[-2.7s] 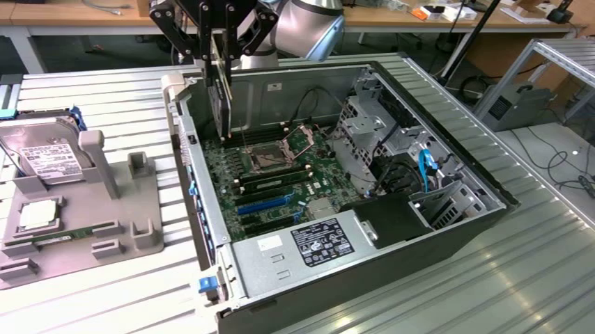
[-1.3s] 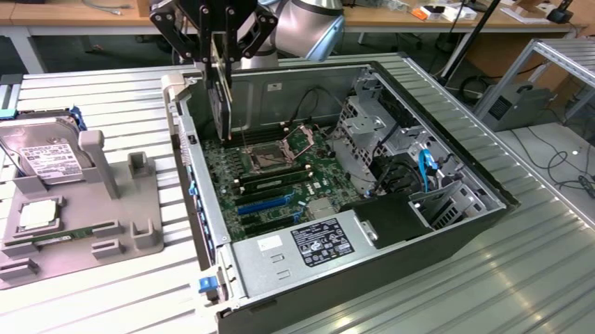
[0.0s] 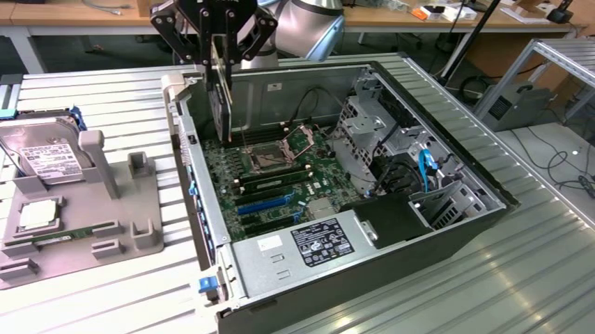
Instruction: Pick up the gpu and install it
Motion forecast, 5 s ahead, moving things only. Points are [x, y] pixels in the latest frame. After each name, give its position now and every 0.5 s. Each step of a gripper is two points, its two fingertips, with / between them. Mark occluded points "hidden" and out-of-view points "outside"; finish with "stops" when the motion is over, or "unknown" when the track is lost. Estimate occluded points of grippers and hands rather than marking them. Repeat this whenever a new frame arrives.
graphics card: [220, 101] [220, 102] [221, 103] [221, 104] [221, 104] [221, 106] [221, 106] [223, 107] [228, 108] [233, 109] [241, 111]
gripper: [227, 85]/[214, 86] [227, 86]/[214, 87] [227, 87]/[214, 88] [227, 88]/[214, 88] [227, 89]/[214, 89] [227, 89]/[214, 90] [228, 90]/[214, 91] [228, 92]/[215, 92] [233, 92]/[220, 93] [239, 94]/[226, 94] [245, 95]/[232, 96]

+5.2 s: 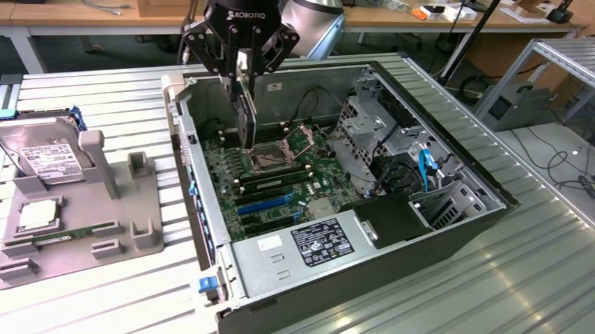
graphics card: [244, 112] [256, 116] [267, 118] [277, 121] [296, 124] [310, 125] [318, 126] stops
gripper: [248, 96]/[236, 97] [259, 99]/[247, 100] [270, 104]/[259, 105] [280, 106]/[269, 107] [300, 111]/[289, 112] [313, 114]/[303, 115] [322, 115]/[313, 116] stops

